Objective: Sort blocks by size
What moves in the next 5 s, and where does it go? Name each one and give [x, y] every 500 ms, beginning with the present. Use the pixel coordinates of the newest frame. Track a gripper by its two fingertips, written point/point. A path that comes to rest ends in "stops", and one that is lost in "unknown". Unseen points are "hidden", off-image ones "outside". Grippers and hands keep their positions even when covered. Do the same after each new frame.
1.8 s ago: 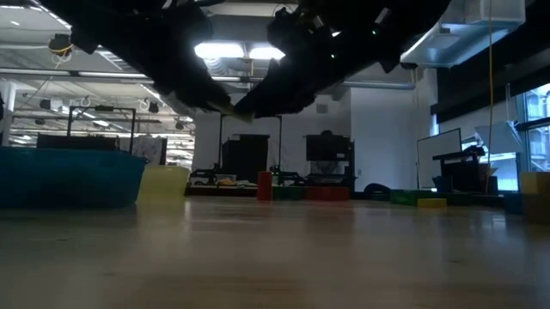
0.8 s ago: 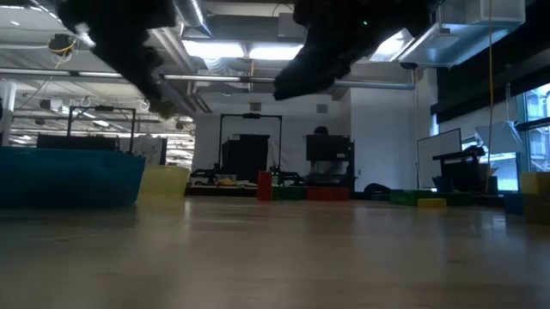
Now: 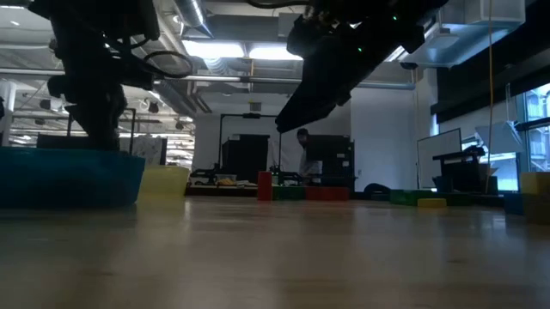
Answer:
red block: [265, 186] [265, 186] [265, 186] [265, 186] [265, 186] [262, 186] [253, 189] [247, 193] stops
green block: [289, 193] [289, 193] [289, 193] [289, 193] [289, 193] [289, 193] [289, 193] [288, 193] [286, 185] [270, 119] [216, 76]
robot's left gripper: [115, 153]/[111, 155] [119, 142]/[114, 142] [204, 99]/[205, 95] [242, 125]/[248, 126] [267, 136]/[273, 137] [273, 173]/[281, 174] [274, 183]/[281, 184] [278, 190]/[283, 192] [279, 191]/[281, 192] [269, 120]/[270, 119] [204, 64]/[203, 58]
robot's right gripper: [276, 125]/[279, 132] [282, 133]/[287, 135] [349, 161]/[354, 151] [382, 191]/[384, 177] [380, 194]/[383, 184] [376, 194]/[380, 184] [373, 193]/[378, 184] [372, 193]/[377, 184] [369, 192]/[374, 183] [360, 189]/[365, 181] [321, 173]/[328, 170]

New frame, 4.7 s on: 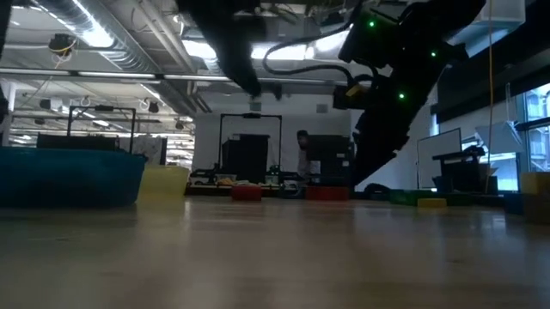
green block: [262, 89] [193, 70] [114, 111] hidden hidden hidden hidden hidden hidden hidden hidden
robot's left gripper: [255, 95]/[256, 92] [183, 56]/[181, 49] [108, 117]/[104, 114] [87, 156]/[81, 154] [88, 163]/[78, 159] [161, 100]/[158, 93] [198, 105]/[195, 101] [203, 108]/[203, 106] [204, 107]/[206, 103] stops
robot's right gripper: [348, 186]/[353, 179] [312, 165]/[318, 164] [312, 165]/[317, 164] [312, 166]/[317, 165] [311, 165]/[317, 164] [311, 163]/[320, 160] [327, 161]/[336, 153] [337, 161]/[340, 151] [335, 183]/[334, 175] [336, 200]/[334, 194] [337, 198]/[337, 197]

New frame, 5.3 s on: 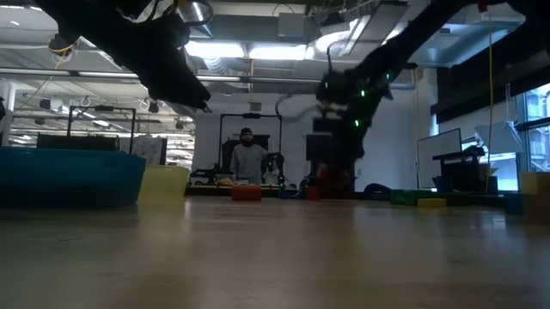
red block: [333, 177] [286, 147] [218, 88] [161, 95] [113, 125] hidden hidden hidden hidden hidden hidden
robot's left gripper: [205, 106]/[208, 99] [192, 78]/[191, 64] [184, 20]/[180, 1] [185, 11]/outside [185, 14]/outside [185, 13]/outside [185, 13]/outside [186, 24]/[184, 6] [197, 51]/[198, 37] [199, 56]/[202, 42] [201, 52]/[203, 37]
robot's right gripper: [328, 179]/[328, 178] [279, 149]/[279, 148] [210, 93]/[213, 94] [150, 97]/[153, 100] [106, 128]/[111, 130] [107, 125]/[123, 131] [199, 110]/[207, 112] [286, 127]/[290, 127] [317, 164]/[322, 163] [313, 193]/[317, 190] [313, 198]/[314, 197]

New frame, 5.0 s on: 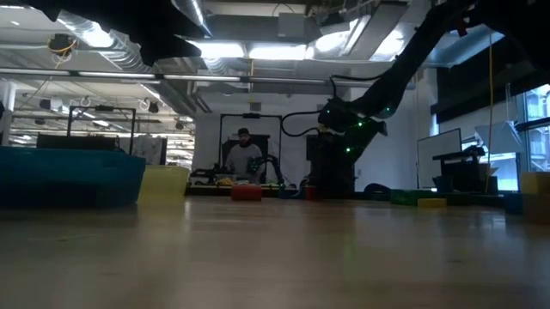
red block: [313, 193] [294, 163] [275, 133] [257, 104] [253, 93] [246, 86] [215, 78] [177, 68] [136, 81] [91, 127] hidden
robot's left gripper: [201, 52]/[203, 37] [201, 54]/[203, 40] [212, 84]/[218, 69] [239, 99]/[249, 81] [242, 99]/[253, 81] [244, 95]/[255, 77] [249, 87]/[254, 76] [212, 58]/[213, 50] [116, 97]/[114, 93] [89, 140]/[86, 139] [81, 165]/[78, 166]
robot's right gripper: [313, 198]/[314, 197] [312, 181]/[313, 180] [286, 149]/[286, 149] [257, 113]/[257, 111] [255, 106]/[255, 103] [247, 98]/[247, 96] [242, 92]/[243, 89] [294, 77]/[288, 74] [311, 117]/[305, 117] [317, 139]/[313, 139] [305, 147]/[304, 143]

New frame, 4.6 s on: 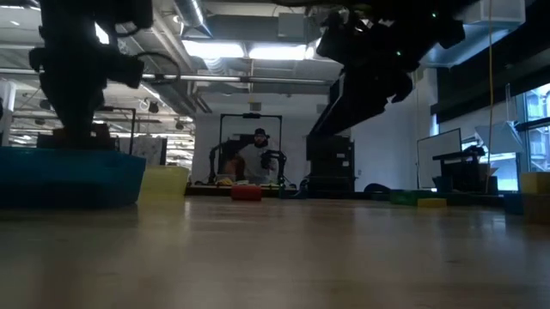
blue arch block: [295, 192] [295, 192] [295, 192] [295, 192] [295, 192] [295, 192] [295, 192] [295, 191] [295, 191] [246, 141] [173, 77]
robot's left gripper: [84, 149]/[81, 148] [82, 165]/[80, 166] [104, 139]/[104, 134] [181, 100]/[184, 97] [200, 98]/[204, 97] [199, 100]/[203, 100] [199, 100]/[203, 100] [198, 100]/[203, 100] [198, 100]/[203, 100] [198, 69]/[200, 61] [193, 14]/outside
robot's right gripper: [315, 139]/[311, 139] [304, 148]/[303, 143] [306, 148]/[310, 139] [310, 144]/[315, 139] [299, 165]/[303, 161] [298, 190]/[300, 187] [299, 195]/[299, 193] [299, 198]/[299, 196] [299, 188]/[299, 187] [263, 147]/[263, 149] [181, 88]/[185, 94]

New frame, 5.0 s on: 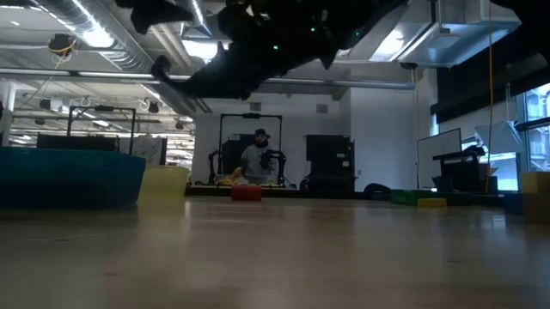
blue arch block: [173, 77] [109, 98] [97, 130] hidden hidden hidden hidden hidden hidden hidden hidden
orange block: [538, 209] [538, 209] [538, 209] [538, 209] [538, 209] [538, 209] [538, 209] [538, 209] [538, 209] [529, 204] [485, 180]
robot's left gripper: [193, 14]/outside outside outside outside outside [192, 6]/outside [191, 9]/outside [191, 11]/outside stops
robot's right gripper: [181, 88]/[185, 94] [116, 111]/[125, 117] [104, 142]/[115, 145] [110, 134]/[133, 141] [188, 127]/[203, 129] [272, 105]/[276, 110] [372, 141]/[379, 142] [484, 133]/[480, 135] outside outside/[541, 198] outside/[528, 215]

